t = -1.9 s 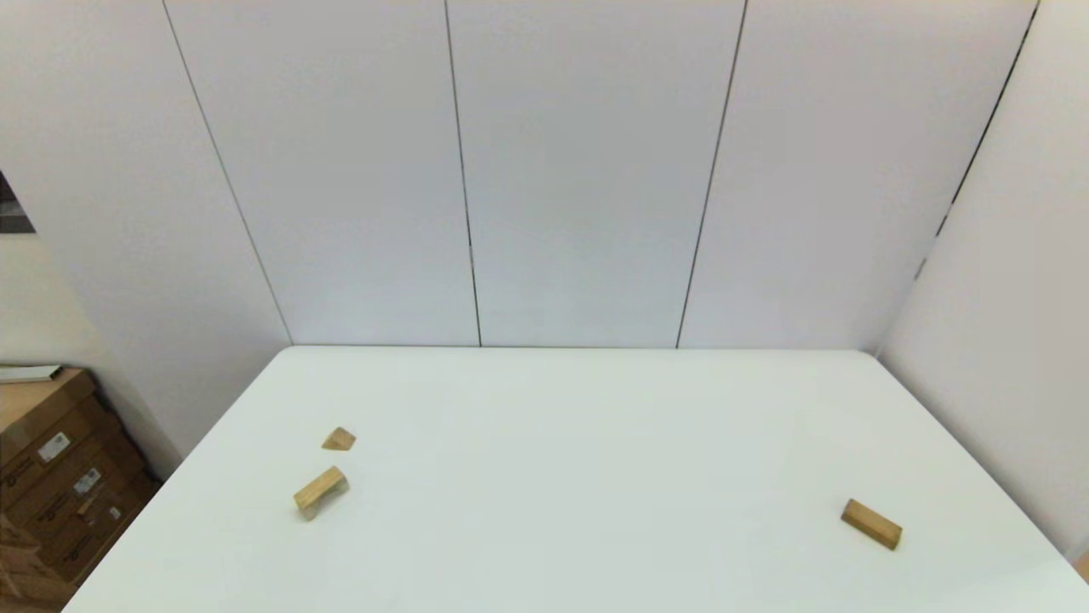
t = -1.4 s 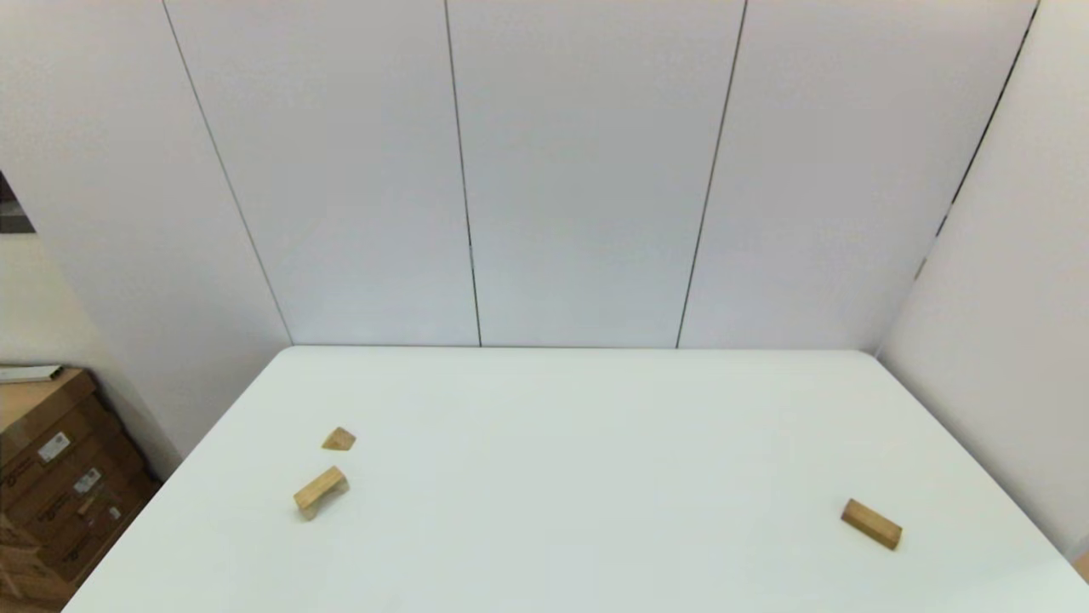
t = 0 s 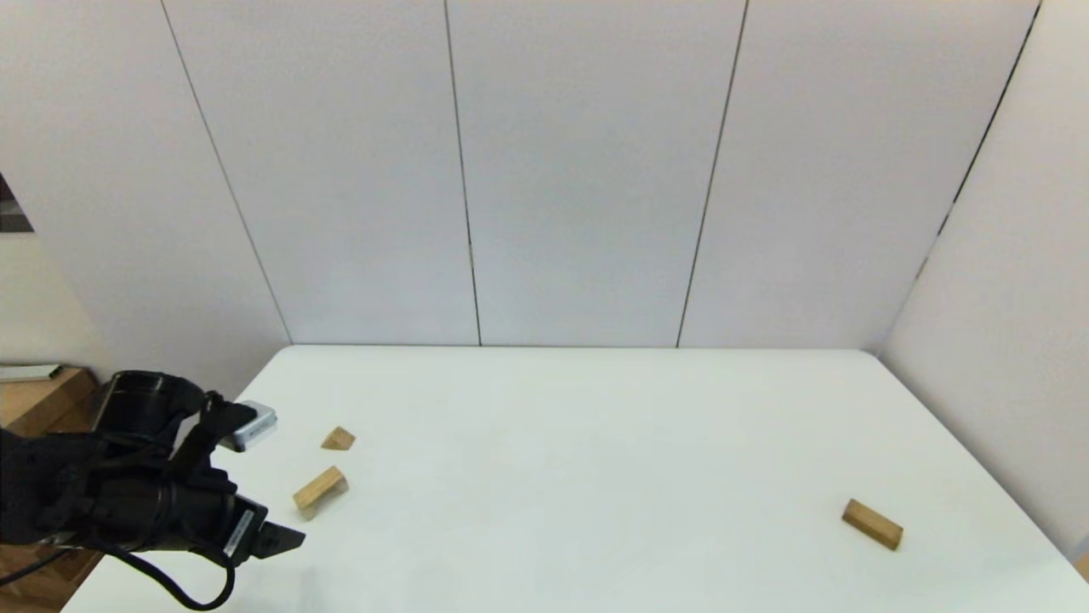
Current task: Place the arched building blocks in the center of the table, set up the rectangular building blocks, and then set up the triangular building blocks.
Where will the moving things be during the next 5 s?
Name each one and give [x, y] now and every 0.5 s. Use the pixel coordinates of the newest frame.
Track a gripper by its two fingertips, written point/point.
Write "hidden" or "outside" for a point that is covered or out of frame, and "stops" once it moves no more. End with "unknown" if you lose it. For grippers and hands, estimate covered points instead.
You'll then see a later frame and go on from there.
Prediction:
arched wooden block: [320, 492] [320, 492] [320, 492] [321, 489] [340, 479] [488, 499] [591, 551] [586, 577] [573, 583] stops
robot's left gripper: [237, 507]/[301, 536] [280, 489]/[332, 520] [298, 485]/[346, 513] [314, 490]/[337, 503] [321, 475]/[335, 483] [463, 479]/[474, 496] [607, 547]/[616, 574] [577, 566]/[582, 592] [577, 572]/[581, 598] [567, 578]/[572, 604] [568, 578]/[572, 603]

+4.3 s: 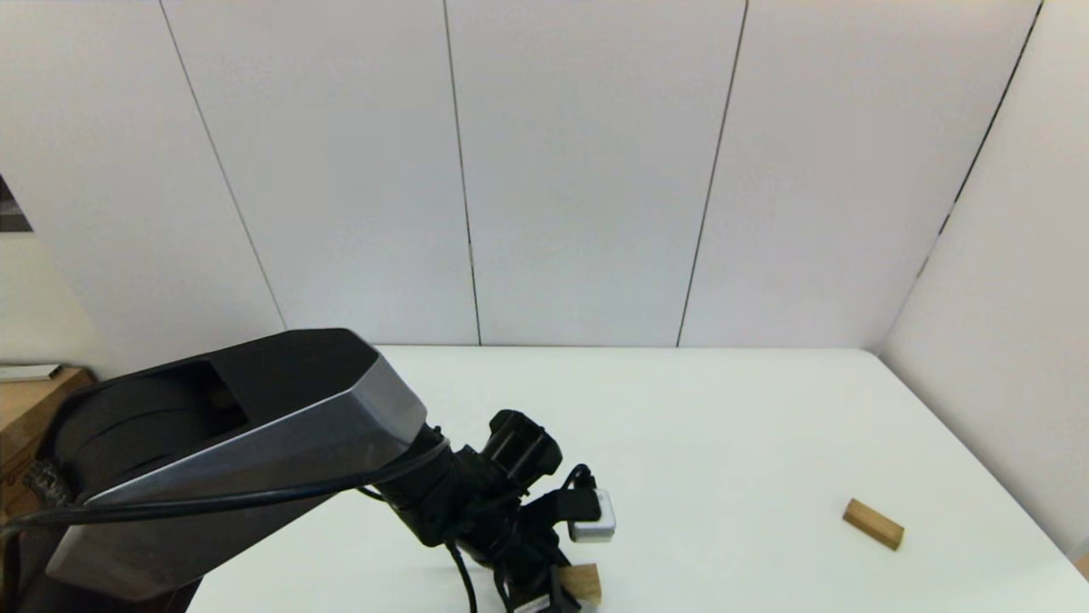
robot's left gripper: [570, 576]/[575, 601] [567, 581]/[571, 606] [564, 567]/outside [563, 532]/[577, 603] [554, 522]/[570, 602] [557, 530]/outside [560, 531]/outside [557, 524]/[578, 604] [555, 533]/outside [565, 488]/[594, 570] [511, 376]/[558, 476]

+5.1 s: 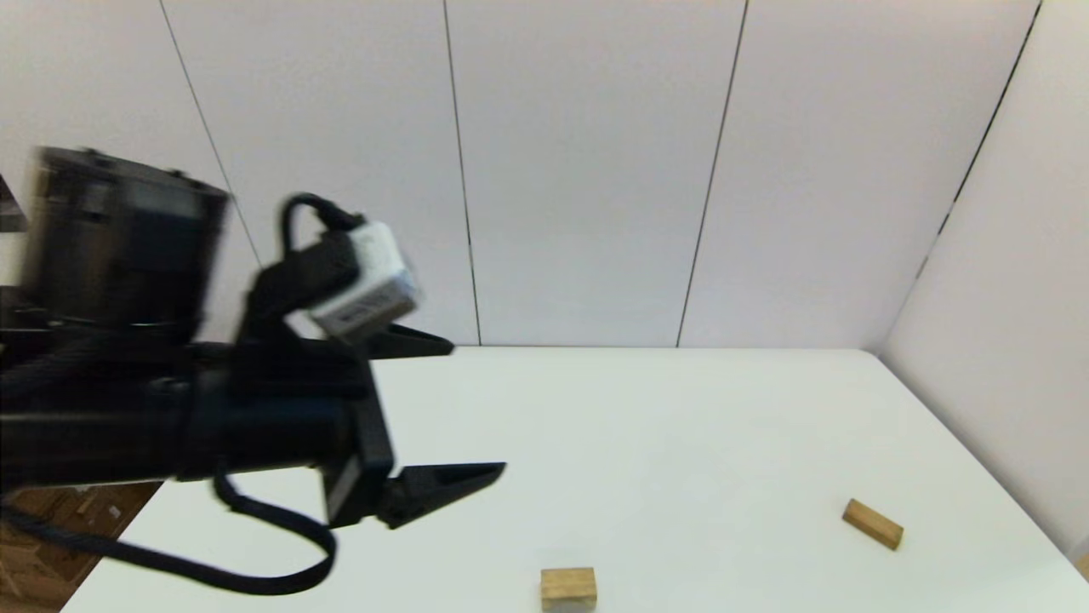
robot's left gripper: [444, 348]/[498, 455] outside outside outside outside stops
robot's right gripper: outside outside outside outside outside outside [960, 568]/[1075, 573] [899, 532]/[996, 533] [891, 519]/[972, 511] [893, 529]/[956, 505] [888, 534]/[941, 500]

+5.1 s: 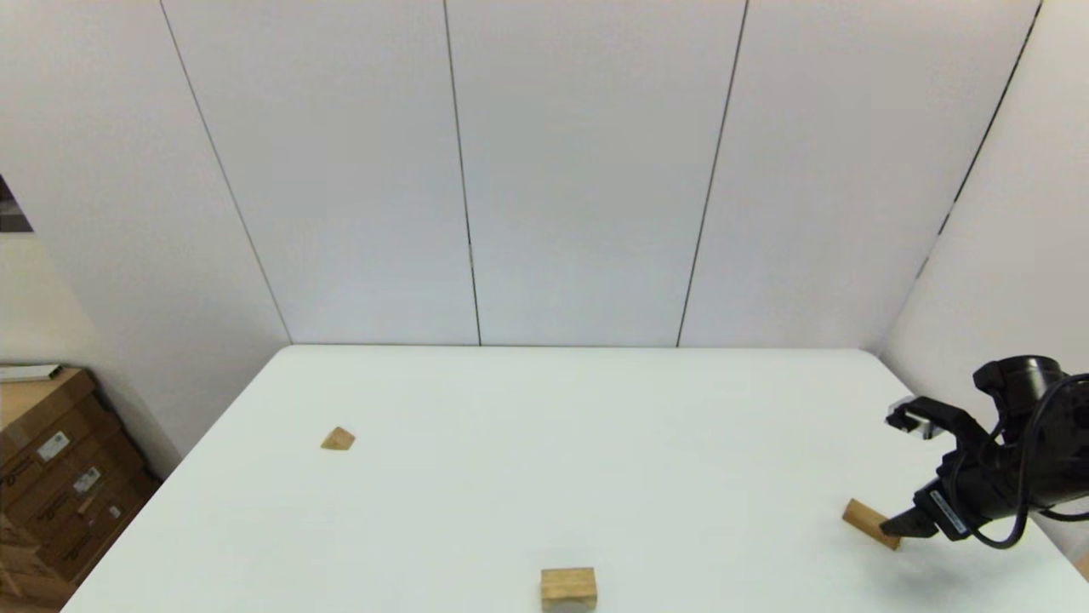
rectangular wooden block: [873, 524] [873, 524] [873, 524] [873, 524] [873, 524] [873, 524] [873, 524] [873, 521] [873, 509] [757, 516] [674, 542]
robot's right gripper: [886, 528]/[936, 494] [880, 521]/[898, 507] [876, 525]/[877, 524] [871, 522]/[877, 517] [858, 531]/[888, 507] [849, 532]/[887, 501] [847, 534]/[883, 506] [861, 524]/[871, 516] [860, 508]/[869, 499] [747, 516]/[752, 498] [648, 532]/[651, 512]

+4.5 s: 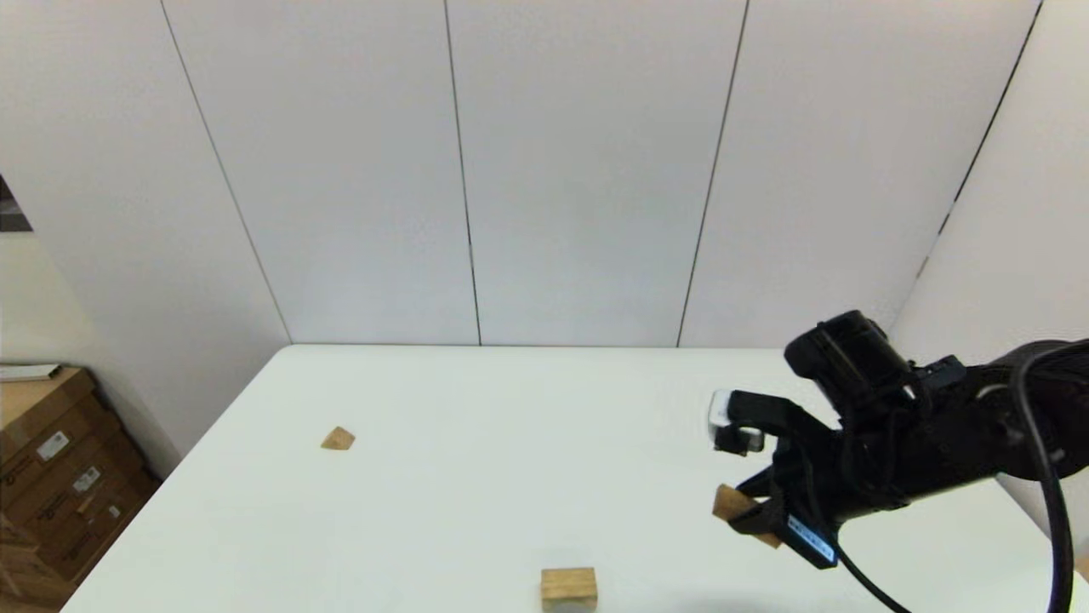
rectangular wooden block: [749, 516] [669, 544] [589, 572] [576, 590] [567, 588] [566, 585] stops
robot's right gripper: [740, 518]/[744, 500] [643, 533]/[645, 513] [582, 574]/[584, 553] [568, 599]/[571, 577] [558, 594]/[561, 573] [560, 587]/[563, 566] [562, 581]/[565, 561] [561, 583]/[564, 562] [554, 601]/[564, 539] [562, 543]/[586, 468] [723, 436]/[767, 371]

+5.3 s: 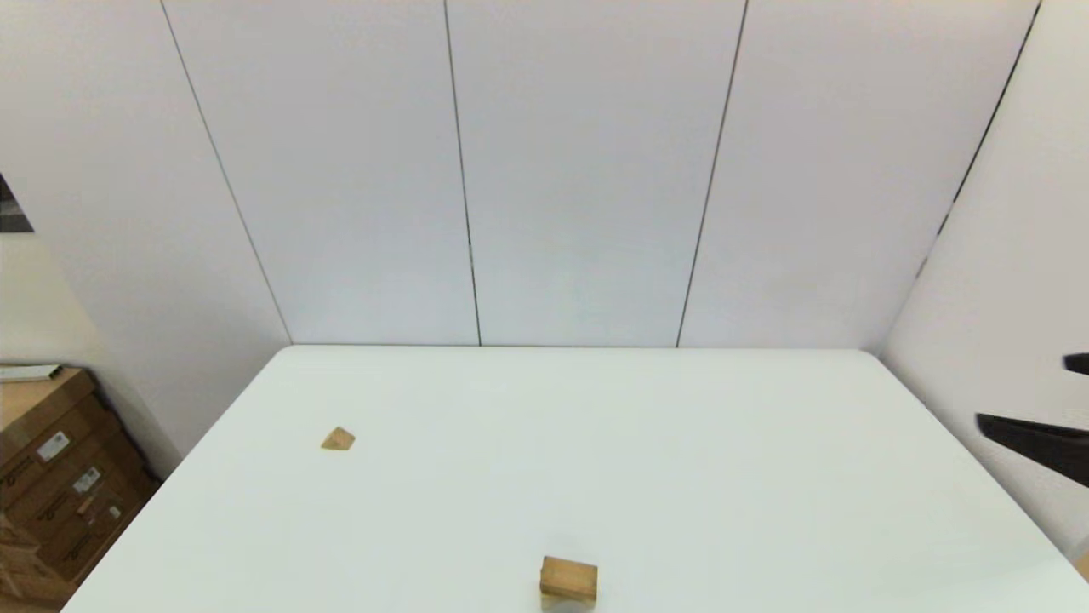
robot's left gripper: outside outside outside outside outside/[93, 539] [203, 387]/[289, 388] [255, 364]/[328, 364] [246, 355]/[322, 356] [237, 357]/[315, 358] [248, 377]/[323, 383] [276, 398]/[342, 408]
robot's right gripper: [978, 415]/[1061, 361] outside outside outside outside outside outside outside outside stops

